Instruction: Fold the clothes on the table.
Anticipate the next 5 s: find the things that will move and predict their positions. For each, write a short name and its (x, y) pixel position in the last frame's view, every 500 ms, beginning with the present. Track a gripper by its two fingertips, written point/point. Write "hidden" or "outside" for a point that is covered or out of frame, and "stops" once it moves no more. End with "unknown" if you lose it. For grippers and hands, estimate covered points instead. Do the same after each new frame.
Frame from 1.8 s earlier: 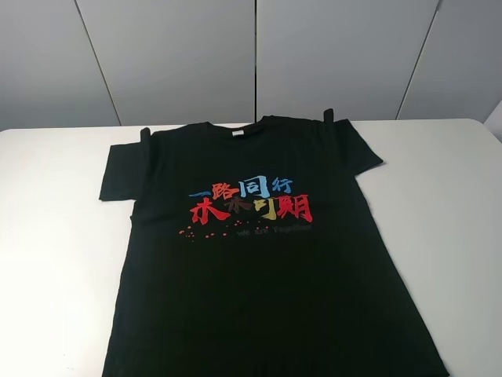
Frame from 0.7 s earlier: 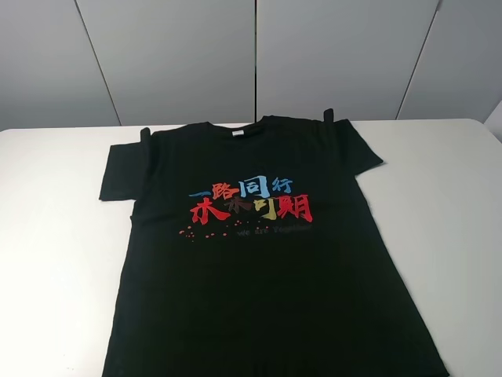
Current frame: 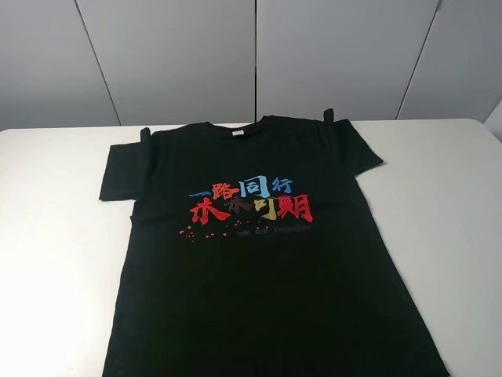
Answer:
left gripper: outside outside outside (101, 191)/(107, 183) (122, 208)/(131, 194) (137, 232)/(144, 211) (143, 244)/(149, 220) (140, 244)/(147, 219) stops
right gripper: outside outside (464, 99)/(458, 82) (407, 133)/(401, 121) (361, 177)/(355, 170) (362, 192)/(357, 184) (361, 199)/(355, 190) (356, 198)/(352, 189) (354, 196)/(349, 188) (353, 198)/(348, 189) (352, 218)/(346, 202)

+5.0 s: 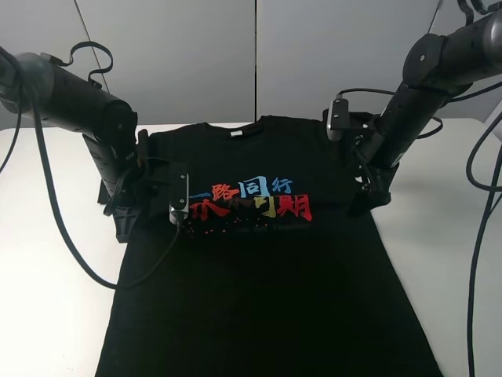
black printed T-shirt: (258, 251) (258, 251) (260, 250) (264, 246) (264, 246) (264, 246) (264, 246) (266, 223) (268, 197) (272, 167) (272, 152)
left gripper: (139, 240)/(145, 221) (140, 239)/(145, 222) (140, 238)/(145, 222) (142, 231)/(144, 225) (142, 231)/(144, 225) (143, 231)/(145, 225) (143, 230)/(146, 225) (144, 191)/(147, 186) (145, 149)/(147, 144) (142, 102)/(144, 97) (127, 73)/(130, 67)
right gripper: (352, 217)/(347, 202) (349, 228)/(344, 206) (349, 227)/(344, 207) (348, 215)/(345, 207) (349, 218)/(345, 207) (347, 206)/(344, 199) (347, 204)/(345, 198) (359, 169)/(356, 162) (371, 130)/(368, 123) (387, 90)/(383, 83) (411, 78)/(407, 70)

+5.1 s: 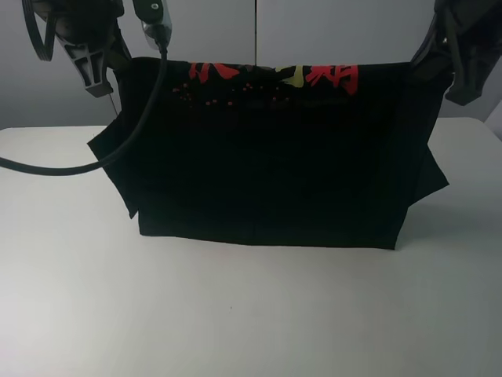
black printed T-shirt: (271, 151) (275, 106) (271, 90) (261, 160) (259, 200) (259, 199) (261, 199) (262, 203) (259, 200) (254, 201) (252, 203)
left gripper: (125, 69)/(129, 64) (145, 42)/(148, 37) (142, 42)/(145, 37) (120, 125)/(125, 121) (104, 172)/(110, 168) (117, 164)/(122, 160) (137, 168)/(142, 164) (157, 179)/(162, 174) (161, 175)/(165, 170) (155, 174)/(164, 169) (122, 165)/(151, 167)
right gripper: (414, 77)/(410, 69) (406, 43)/(402, 36) (412, 55)/(408, 48) (406, 160)/(402, 153) (402, 209)/(398, 202) (388, 191)/(384, 184) (377, 187)/(373, 181) (369, 191)/(365, 185) (360, 195)/(356, 190) (349, 191)/(343, 186) (364, 183)/(334, 182)

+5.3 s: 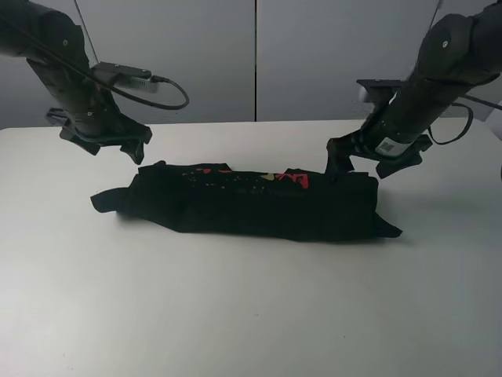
left gripper: (96, 155)/(139, 164) (121, 180)/(159, 192) (118, 192)/(154, 204) (103, 194)/(142, 204) (96, 193)/(134, 202) (100, 197)/(136, 205) (100, 197)/(136, 205) (100, 197)/(136, 205) (100, 197)/(136, 205) (102, 198)/(137, 205) (104, 199)/(138, 206)
right gripper: (380, 178)/(332, 181) (370, 187)/(317, 191) (377, 212)/(329, 218) (375, 217)/(331, 223) (375, 217)/(331, 223) (379, 213)/(333, 219) (392, 197)/(341, 203) (390, 197)/(338, 203) (383, 208)/(333, 214) (365, 209)/(339, 212) (353, 200)/(344, 201)

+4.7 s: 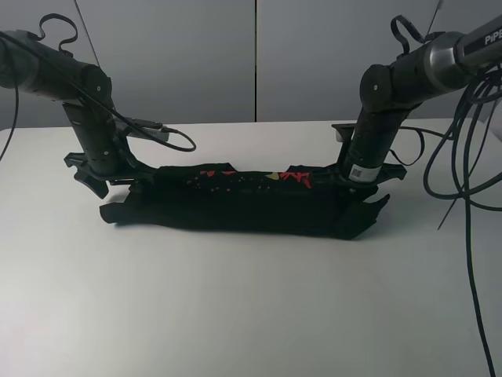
black printed T-shirt: (251, 201) (252, 199) (235, 192) (205, 191) (195, 195) (183, 198) (183, 199) (182, 200) (181, 199) (179, 196) (178, 196)
left gripper: (104, 199)/(138, 206) (104, 199)/(138, 206) (104, 199)/(138, 206) (104, 199)/(138, 206) (104, 199)/(138, 206) (103, 200)/(137, 206) (102, 200)/(137, 206) (102, 181)/(140, 188) (103, 143)/(145, 150) (104, 119)/(145, 127) (104, 119)/(145, 129)
right gripper: (353, 207)/(344, 208) (352, 195)/(344, 195) (312, 170)/(303, 167) (248, 161)/(240, 157) (204, 177)/(197, 173) (175, 180)/(168, 174) (171, 183)/(165, 177) (170, 186)/(164, 181) (163, 181)/(149, 166) (157, 169)/(129, 145) (184, 165)/(145, 159)

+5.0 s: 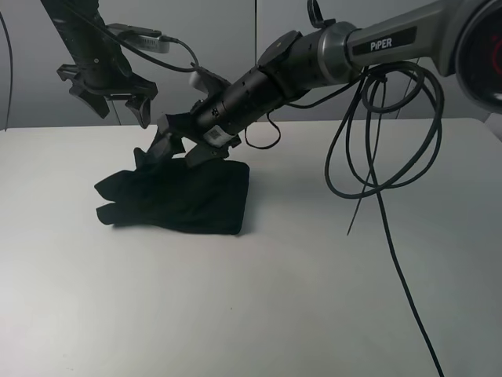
left gripper: (104, 119)/(145, 129) (93, 92)/(135, 104) (49, 74)/(86, 86) (0, 59)/(28, 71) outside outside outside outside outside outside outside
right gripper: (187, 164)/(146, 160) (264, 127)/(221, 142) (348, 119)/(304, 130) (430, 118)/(385, 120) outside outside outside outside outside outside outside

